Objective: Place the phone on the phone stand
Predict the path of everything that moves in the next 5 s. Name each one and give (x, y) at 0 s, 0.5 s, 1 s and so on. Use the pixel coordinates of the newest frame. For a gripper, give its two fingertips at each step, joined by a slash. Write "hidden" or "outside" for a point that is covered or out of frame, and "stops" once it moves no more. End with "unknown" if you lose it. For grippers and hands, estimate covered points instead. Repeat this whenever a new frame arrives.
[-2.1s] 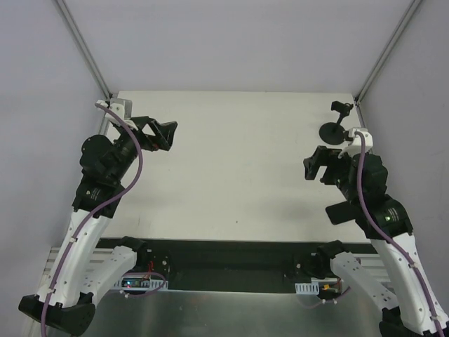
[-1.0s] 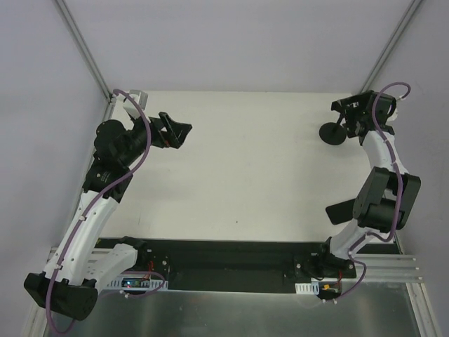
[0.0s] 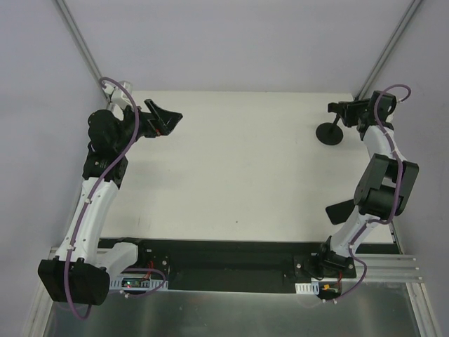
black phone stand: (332, 125) (259, 146) (216, 168) (209, 170) stops
robot's left gripper: (162, 113)/(181, 113) (158, 112)/(178, 113) (154, 112)/(175, 113) (154, 113)/(175, 113) (154, 113)/(175, 113) (156, 111)/(177, 113) (156, 123)/(178, 125) (158, 123)/(179, 126) (166, 126)/(185, 129) stops
robot's right gripper: (340, 104)/(340, 111) (252, 128)/(257, 133) (215, 156)/(219, 160) (208, 153)/(210, 158) (208, 151)/(214, 161) (209, 157)/(213, 163) (208, 155)/(213, 165) (219, 158)/(232, 165) (326, 172)/(339, 194) (349, 199)/(358, 222) (342, 196)/(352, 218)

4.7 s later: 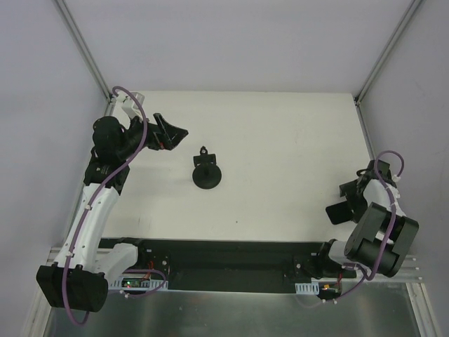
black phone: (346, 211) (345, 208) (342, 208) (334, 203) (305, 176) (261, 164) (226, 162) (225, 160) (219, 157) (209, 154) (191, 157)
robot's left gripper: (169, 127)/(187, 130) (170, 128)/(188, 130) (171, 129)/(189, 132) (173, 130)/(190, 133) (184, 118)/(197, 117) (210, 135)/(219, 139) (223, 150)/(228, 155) (229, 157)/(231, 160) (224, 156)/(225, 156) (202, 144)/(204, 145) (189, 152)/(190, 153)
robot's right gripper: (343, 197)/(353, 219) (342, 196)/(352, 217) (342, 199)/(350, 215) (336, 197)/(345, 213) (306, 164)/(322, 171) (248, 170)/(266, 164) (221, 169)/(240, 160) (220, 169)/(239, 160) (216, 172)/(237, 160) (238, 155)/(263, 148) (220, 164)/(231, 159)

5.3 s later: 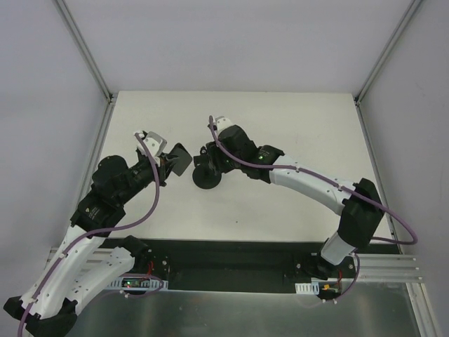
black phone stand: (207, 170) (207, 170) (204, 174) (207, 187) (207, 190) (205, 195) (205, 195) (205, 200) (206, 190) (206, 179) (195, 175)
black phone: (178, 159) (177, 154) (196, 166) (218, 182) (222, 183) (223, 185) (220, 183) (219, 185) (211, 180) (201, 170) (195, 157)
robot's left gripper: (177, 154)/(178, 155) (175, 150)/(177, 151) (192, 161)/(193, 162) (218, 175)/(218, 176) (222, 173)/(222, 174) (223, 175)/(223, 176) (219, 175)/(219, 177) (218, 179)/(218, 180) (209, 173)/(210, 175) (196, 167)/(197, 168) (188, 152)/(190, 152)
robot's right gripper: (211, 164)/(220, 160) (213, 161)/(218, 158) (216, 161)/(217, 161) (217, 171)/(218, 171) (216, 173)/(217, 173) (214, 177)/(214, 177) (213, 177)/(213, 177) (212, 183)/(212, 183) (212, 174)/(212, 173) (216, 171)/(216, 171) (206, 176)/(206, 176)

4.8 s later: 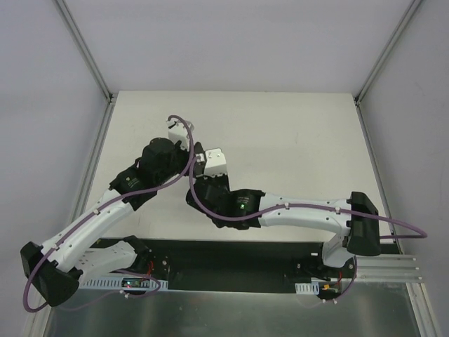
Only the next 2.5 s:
black phone stand: (201, 177) (185, 172) (171, 166) (142, 135) (131, 111) (128, 107)
black phone: (199, 159) (188, 155) (171, 148) (142, 115) (129, 91) (125, 86)
robot's left gripper: (193, 156)/(195, 157) (183, 152)/(184, 153) (167, 141)/(169, 142) (136, 108)/(137, 108) (123, 76)/(125, 76) (122, 78)/(123, 78)
robot's right gripper: (212, 175)/(212, 175) (218, 183)/(236, 176) (247, 195)/(263, 186) (262, 200)/(278, 191) (269, 191)/(287, 181) (272, 184)/(289, 177)

